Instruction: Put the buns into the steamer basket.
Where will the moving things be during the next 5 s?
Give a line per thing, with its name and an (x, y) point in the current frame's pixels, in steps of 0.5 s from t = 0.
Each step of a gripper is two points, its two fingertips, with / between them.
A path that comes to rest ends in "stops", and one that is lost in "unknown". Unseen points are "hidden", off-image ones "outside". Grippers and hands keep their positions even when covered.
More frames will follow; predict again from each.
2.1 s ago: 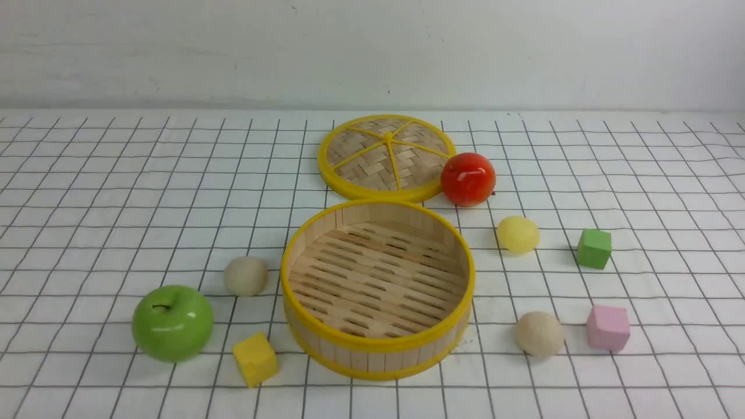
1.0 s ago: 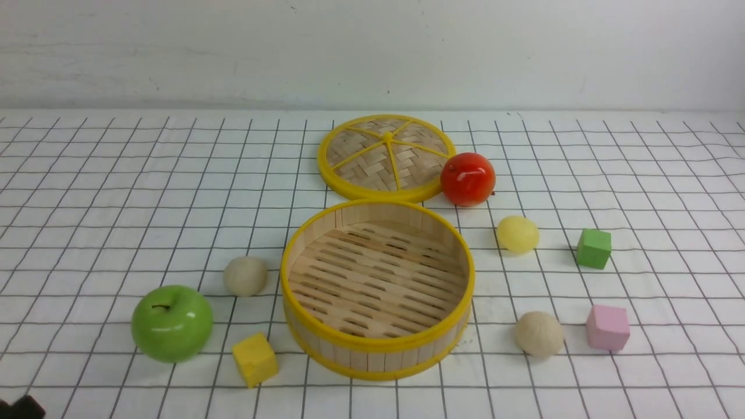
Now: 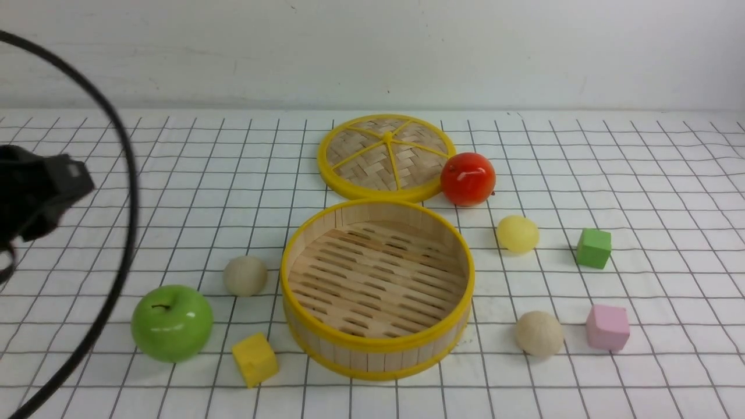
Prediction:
white bun: (246, 276) (246, 276) (246, 276) (248, 277) (241, 255) (267, 252) (316, 271) (341, 280) stops
robot's left gripper: (51, 187)/(79, 176) (172, 236)/(196, 230) (222, 246)/(244, 244) (228, 270)/(248, 268) (236, 261)/(236, 261) (295, 225)/(296, 225) (337, 270)/(350, 268) (218, 193)/(277, 192) outside outside outside

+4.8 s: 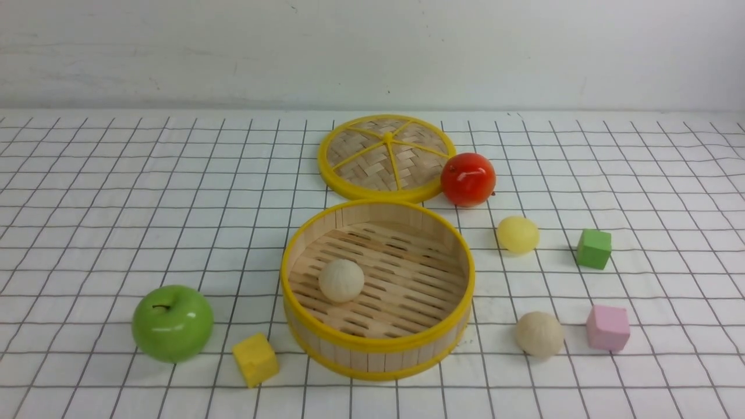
robot's right gripper: outside outside outside outside outside outside outside outside (618, 297)/(645, 294) (533, 192)/(556, 192) (519, 211)/(539, 212)

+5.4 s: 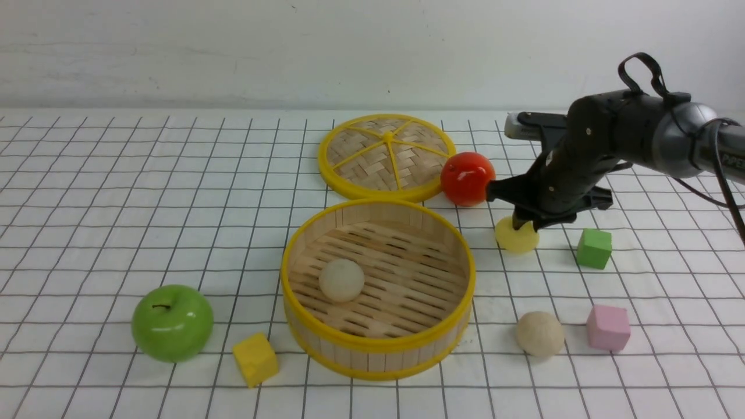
yellow bun: (517, 234) (518, 215) (519, 196) (441, 196) (398, 225) (402, 240) stops
white bun: (539, 333) (539, 333) (539, 333) (539, 333) (539, 333) (539, 333) (539, 333) (539, 333) (541, 326) (462, 279) (425, 294)
robot's right gripper: (515, 222)/(534, 223) (526, 228)/(527, 228) (529, 186)/(530, 186) (428, 179)/(428, 179) (402, 224)/(407, 224) (437, 192)/(471, 177) (525, 305)/(563, 296) (523, 320)/(556, 311) (538, 322)/(541, 321) (465, 255)/(467, 255) (411, 291)/(430, 289)

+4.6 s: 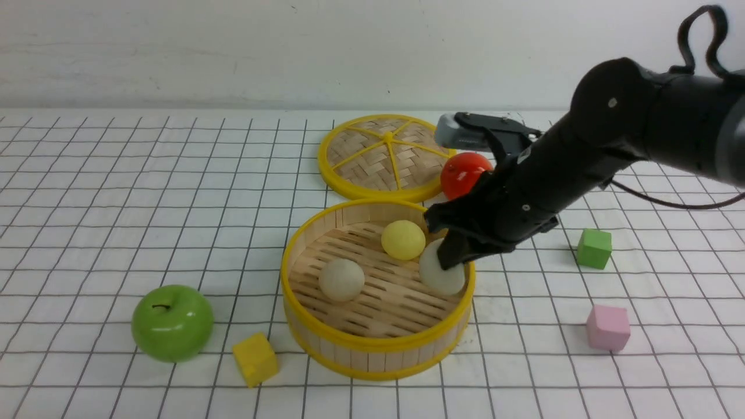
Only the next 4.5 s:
white bun: (442, 268) (420, 300) stops
robot's right gripper: (444, 259)/(447, 259) (407, 284)/(438, 280) (584, 206)/(639, 195) outside outside outside outside stops

